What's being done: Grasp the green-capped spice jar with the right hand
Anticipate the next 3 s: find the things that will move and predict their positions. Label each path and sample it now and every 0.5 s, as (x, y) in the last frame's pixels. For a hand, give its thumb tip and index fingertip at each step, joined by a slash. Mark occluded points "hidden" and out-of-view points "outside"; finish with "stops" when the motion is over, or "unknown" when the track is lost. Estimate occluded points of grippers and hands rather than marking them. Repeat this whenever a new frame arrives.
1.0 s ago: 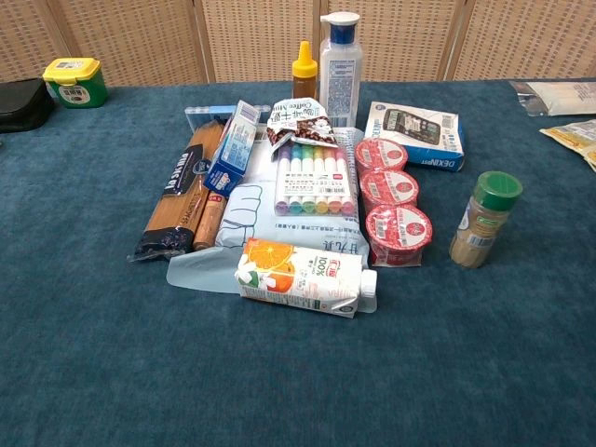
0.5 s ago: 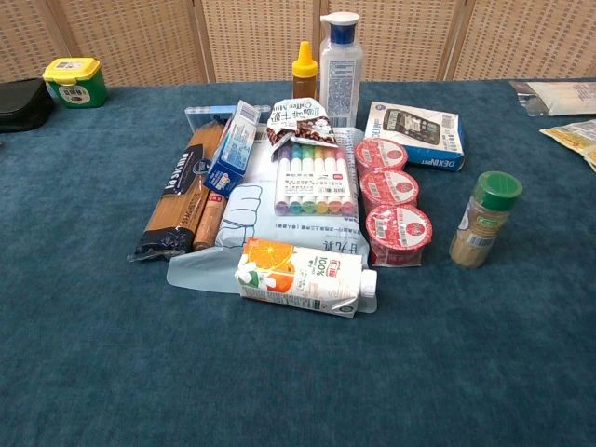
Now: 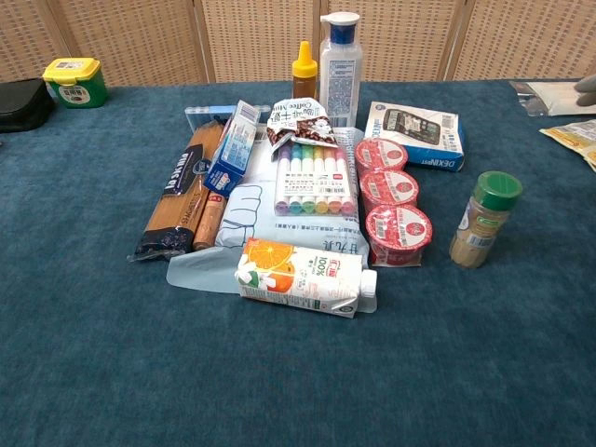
green-capped spice jar: (485, 219) (485, 219) (485, 219) (481, 218) (508, 215) (536, 129) (548, 49)
five-fingered robot hand: (594, 177)/(575, 87) (522, 231)/(486, 134) (483, 249)/(450, 157) (462, 248)/(433, 158) (461, 213)/(482, 202) (488, 121)/(511, 109) (502, 32)/(526, 17)

